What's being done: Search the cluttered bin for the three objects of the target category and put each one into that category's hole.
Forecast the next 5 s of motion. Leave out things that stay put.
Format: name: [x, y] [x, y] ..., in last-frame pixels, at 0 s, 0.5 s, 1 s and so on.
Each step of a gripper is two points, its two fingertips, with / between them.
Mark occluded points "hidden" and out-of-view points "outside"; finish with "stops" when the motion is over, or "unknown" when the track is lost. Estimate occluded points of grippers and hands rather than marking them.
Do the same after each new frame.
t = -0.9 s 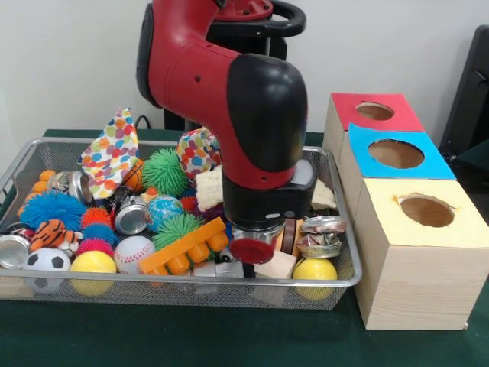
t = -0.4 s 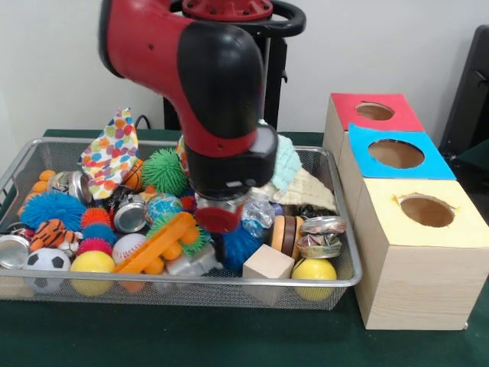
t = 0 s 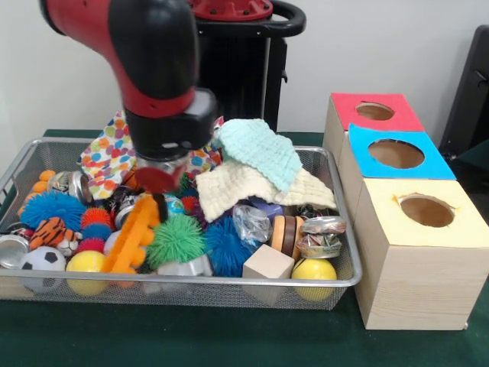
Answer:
orange toy brick: [133, 237] [149, 225] [150, 230] [150, 234] [147, 232] [147, 232] [148, 232] [148, 232] [149, 232] [144, 232] [144, 234]
silver metal piece: [185, 271] [199, 272] [199, 272] [199, 272] [199, 272] [199, 272] [199, 273] [199, 274] [201, 274] [191, 275] [188, 275]
blue globe ball: [166, 212] [175, 216] [181, 219] [179, 217] [170, 213] [170, 213] [170, 213] [170, 213] [170, 213] [165, 212] [169, 213]
cream cloth: [261, 188] [263, 187] [264, 186] [265, 186] [267, 186] [268, 188] [274, 190] [276, 191] [277, 191] [276, 197] [283, 199]
blue spiky ball: [228, 246] [228, 246] [230, 246] [231, 246] [230, 246] [230, 246] [232, 252] [233, 255] [234, 258] [238, 266] [239, 271]
purple spiky ball: [212, 211] [212, 211] [215, 211] [214, 211] [213, 212] [213, 214] [218, 223] [220, 226] [222, 227] [227, 235] [243, 236]
crushed clear plastic bottle: [251, 224] [251, 224] [251, 224] [252, 222] [252, 222] [251, 222] [253, 222] [254, 223] [255, 223] [263, 228] [281, 257]
wooden cube: [268, 274] [268, 274] [268, 274] [268, 274] [268, 274] [268, 274] [268, 274] [268, 274] [269, 274] [272, 278] [275, 285]
gripper: [168, 213]/[175, 192] [156, 197]/[164, 177] [160, 211]/[168, 191] [171, 214]/[178, 195] [207, 199]/[212, 178] [213, 214]/[216, 192] [220, 232]/[223, 211] [223, 234]/[225, 213] [225, 238]/[229, 216] [227, 259]/[243, 238] [250, 264]/[268, 242]

